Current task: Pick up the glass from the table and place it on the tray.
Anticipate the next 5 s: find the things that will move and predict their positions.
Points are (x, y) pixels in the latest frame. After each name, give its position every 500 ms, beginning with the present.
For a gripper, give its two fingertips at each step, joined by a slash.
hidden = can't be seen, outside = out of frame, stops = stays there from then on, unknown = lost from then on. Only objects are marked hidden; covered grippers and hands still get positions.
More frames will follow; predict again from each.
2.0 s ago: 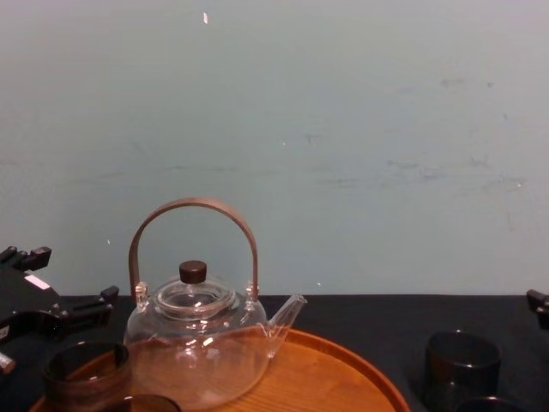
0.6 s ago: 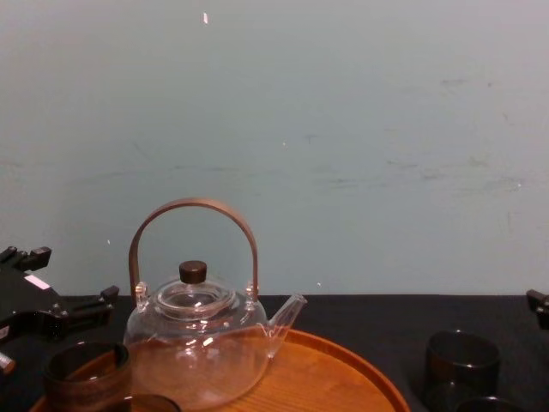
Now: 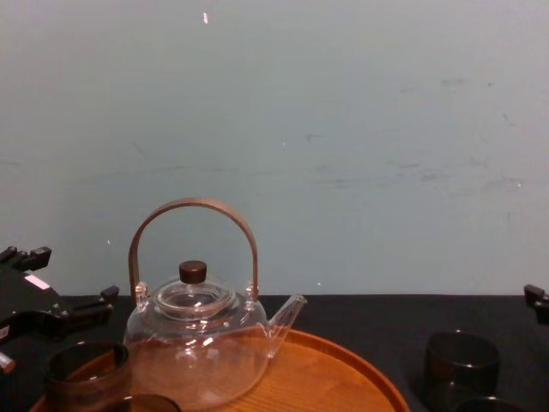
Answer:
right gripper: (547, 262)/(528, 294) (547, 270)/(537, 303) (547, 286)/(547, 318) outside outside outside outside outside (530, 409)/(513, 410) (517, 408)/(496, 410) (496, 406)/(474, 410)

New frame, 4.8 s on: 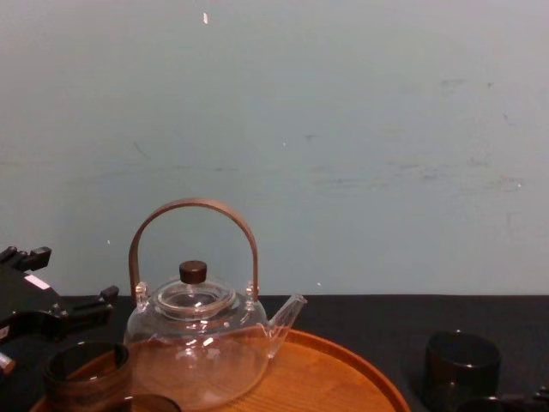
dark smoked glass cup: (489, 406) (489, 405) (489, 405) (490, 401) (473, 380) (402, 363) (355, 375) (316, 394) (299, 406) stops
right gripper: (501, 405)/(479, 410) (489, 407)/(466, 410) (489, 406)/(466, 410) (488, 401)/(464, 410) (473, 350)/(446, 396) (405, 319)/(377, 374) (359, 344)/(332, 385) (323, 382)/(297, 404) (307, 408)/(282, 410) (308, 410)/(283, 410) (312, 410)/(280, 410)

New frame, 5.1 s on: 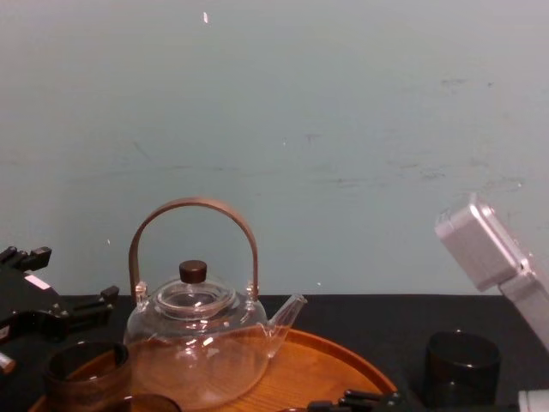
right gripper: (312, 410)/(279, 410) (325, 410)/(291, 410) (364, 407)/(331, 410) (445, 403)/(413, 410) (518, 384)/(492, 410) (547, 381)/(507, 409) (534, 376)/(489, 409) (511, 360)/(456, 395) (492, 357)/(441, 391) (480, 354)/(429, 387) (472, 354)/(425, 385)

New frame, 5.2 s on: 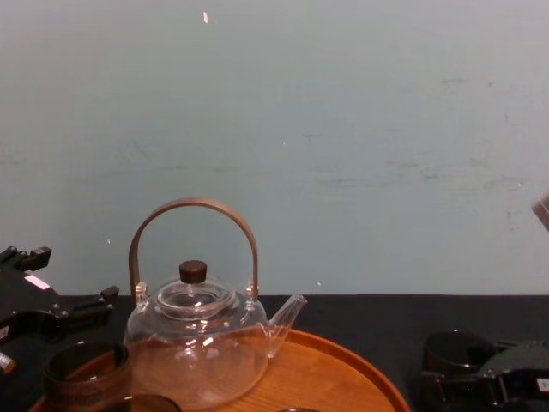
dark smoked glass cup: (458, 374) (460, 354) (461, 335) (404, 322) (366, 337) (339, 357) (337, 370) (337, 379) (336, 381) stops
right gripper: (471, 354)/(425, 385) (472, 335)/(428, 365) (474, 315)/(430, 345) (413, 296)/(373, 334) (374, 309)/(336, 351) (346, 329)/(310, 373) (344, 345)/(307, 389) (343, 356)/(307, 400) (347, 357)/(310, 401) (355, 353)/(318, 399) (362, 350)/(326, 398)

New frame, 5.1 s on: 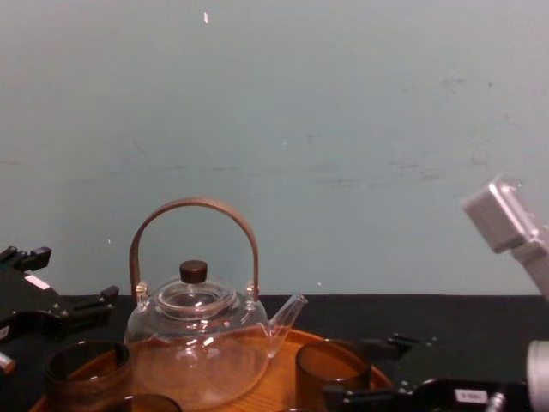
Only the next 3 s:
right gripper: (364, 349)/(328, 397) (425, 325)/(383, 370) (487, 301)/(438, 342) (547, 277)/(493, 314) (547, 280)/(493, 317) (547, 284)/(493, 320) (547, 287)/(493, 324)

